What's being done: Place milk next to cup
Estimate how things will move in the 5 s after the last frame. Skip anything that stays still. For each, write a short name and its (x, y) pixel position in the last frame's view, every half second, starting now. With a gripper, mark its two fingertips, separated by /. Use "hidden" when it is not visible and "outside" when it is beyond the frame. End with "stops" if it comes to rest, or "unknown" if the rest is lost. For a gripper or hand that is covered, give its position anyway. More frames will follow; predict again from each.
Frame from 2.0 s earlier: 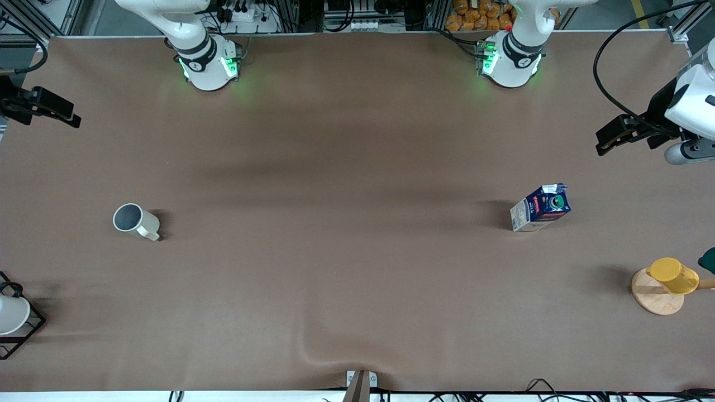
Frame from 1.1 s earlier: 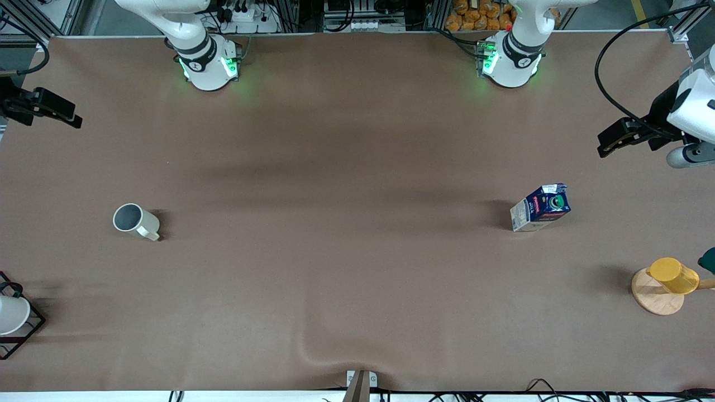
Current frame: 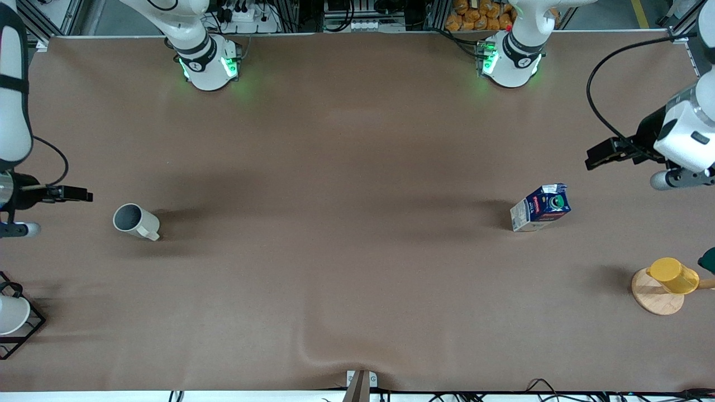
grey mug: (135, 221) (135, 221) (135, 221) (137, 222) (140, 223) (144, 224) (184, 228) (237, 231) (275, 230) (292, 230) (293, 229)
blue and white milk carton: (540, 208) (540, 208) (540, 208) (540, 208) (540, 208) (540, 208) (540, 208) (540, 208) (540, 208) (533, 207) (519, 206)
robot's left gripper: (588, 167)/(631, 161) (569, 195)/(607, 189) (554, 204)/(589, 198) (545, 206)/(579, 201) (540, 207)/(573, 203) (538, 206)/(571, 201) (540, 205)/(569, 200) (542, 205)/(561, 202) (546, 207)/(561, 205) (532, 202)/(547, 199) (522, 201)/(537, 198)
robot's right gripper: (56, 200)/(91, 198) (92, 221)/(125, 215) (121, 217)/(151, 210) (130, 213)/(158, 207) (140, 215)/(159, 211) (148, 216)/(149, 216) (183, 218)/(184, 218) (260, 224)/(262, 223) (295, 227)/(297, 226) (304, 225)/(306, 226) (302, 224)/(311, 225)

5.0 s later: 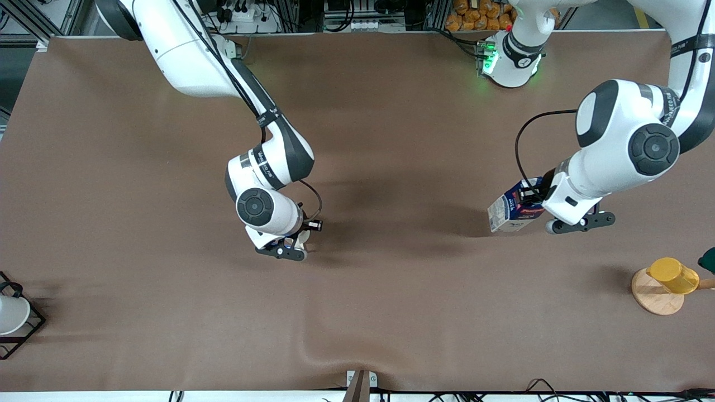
blue and white milk carton: (517, 205) (476, 198) (415, 189) (377, 180) (354, 175) (324, 180) (315, 183) (309, 185) (306, 187) (304, 188) (301, 186)
robot's left gripper: (521, 201)/(536, 198) (481, 193)/(496, 189) (410, 178)/(426, 173) (375, 171)/(390, 166) (348, 158)/(363, 155) (315, 166)/(330, 165) (309, 165)/(324, 165) (305, 168)/(319, 169) (300, 171)/(317, 172) (295, 169)/(319, 170) (288, 167)/(321, 168)
robot's right gripper: (301, 224)/(312, 226) (278, 216)/(310, 221) (204, 214)/(239, 220) (121, 201)/(157, 201) (65, 175)/(104, 172) (58, 168)/(96, 164) stops

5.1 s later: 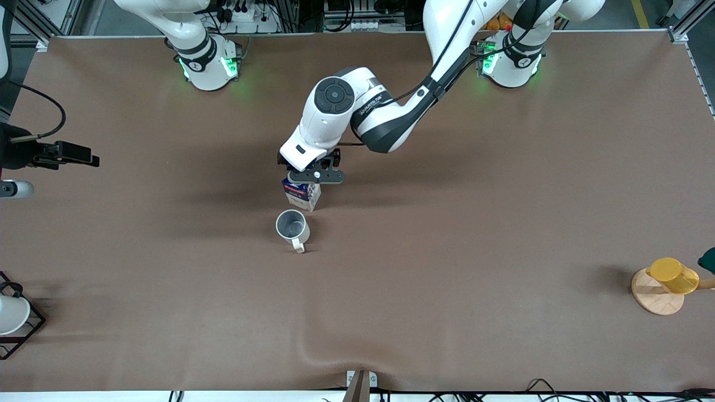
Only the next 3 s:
robot's left gripper: (288, 167)/(320, 168) (284, 159)/(317, 160) (357, 168)/(396, 161) (518, 191)/(558, 175) (607, 173)/(650, 159) (620, 161)/(666, 152) (633, 155)/(679, 148)
robot's right gripper: (60, 165)/(97, 162) (60, 165)/(97, 162) (61, 165)/(98, 161) (71, 159)/(112, 151) (56, 156)/(97, 150) (49, 153)/(92, 151) (37, 147)/(82, 145)

